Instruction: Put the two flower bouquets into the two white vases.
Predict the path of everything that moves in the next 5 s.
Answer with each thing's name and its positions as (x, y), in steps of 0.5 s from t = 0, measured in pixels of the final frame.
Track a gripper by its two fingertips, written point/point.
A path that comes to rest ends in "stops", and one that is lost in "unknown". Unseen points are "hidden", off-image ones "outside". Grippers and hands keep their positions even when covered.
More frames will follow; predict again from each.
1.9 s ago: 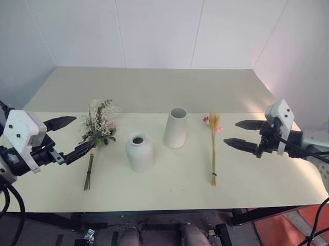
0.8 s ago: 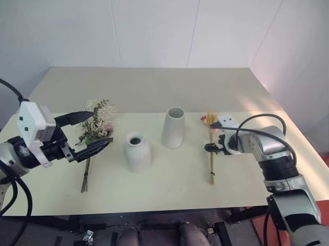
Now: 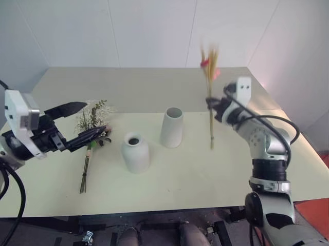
wheat bouquet with pink flowers: (210, 91) (190, 35) (186, 51) (178, 65) (164, 83) (166, 84) (167, 85) (166, 78) (169, 55) (176, 42) (177, 36)
left gripper: (87, 104)/(106, 127) (90, 101)/(108, 122) (90, 100)/(108, 122) (90, 103)/(108, 124) (86, 107)/(104, 126) (86, 109)/(106, 128) (87, 110)/(107, 130) (87, 111)/(108, 131) (88, 110)/(108, 131) (90, 109)/(109, 130) (91, 110)/(110, 130)
right gripper: (207, 98)/(206, 101) (188, 29)/(185, 30) (181, 56)/(178, 56) (185, 74)/(175, 76) (190, 77)/(174, 83) (179, 79)/(167, 83) (167, 80)/(161, 84) (161, 75)/(159, 77) (168, 59)/(165, 60) (176, 48)/(173, 49) (176, 43)/(172, 44)

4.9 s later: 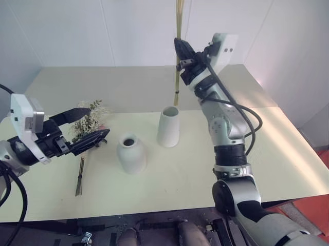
wheat bouquet with pink flowers: (179, 31) (169, 55) (170, 77) (170, 80) (169, 83) (169, 85) (169, 85) (169, 85) (169, 85) (170, 85) (172, 86)
rose and white flower bouquet: (89, 138) (89, 138) (89, 138) (91, 138) (92, 138) (93, 137) (93, 137) (93, 137) (93, 137) (94, 137) (92, 119)
left gripper: (91, 110)/(110, 130) (92, 110)/(111, 131) (92, 109)/(111, 130) (92, 128)/(104, 141) (92, 146)/(97, 152) (88, 147)/(91, 152) (80, 132)/(85, 143) (70, 115)/(77, 132) (86, 138)/(89, 146) (92, 149)/(96, 153) (91, 140)/(97, 144)
right gripper: (178, 38)/(174, 39) (169, 62)/(165, 63) (174, 79)/(167, 80) (184, 87)/(178, 96) (193, 95)/(188, 112) (199, 103)/(196, 124) (205, 110)/(207, 133) (211, 116)/(216, 140) stops

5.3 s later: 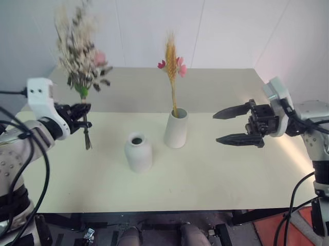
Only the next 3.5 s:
rose and white flower bouquet: (82, 67) (84, 29) (125, 36) (135, 49) (131, 76) (127, 98) stops
left gripper: (91, 105)/(90, 110) (99, 70)/(102, 72) (135, 76)/(138, 78) (142, 95)/(145, 97) (123, 116)/(133, 123) (92, 136)/(108, 150) (76, 135)/(92, 154) (77, 126)/(93, 146)
right gripper: (213, 117)/(216, 140) (215, 119)/(218, 142) (217, 117)/(218, 141) (219, 118)/(218, 142) (219, 118)/(218, 142) (220, 119)/(219, 142) (223, 120)/(221, 143) (225, 122)/(223, 143)

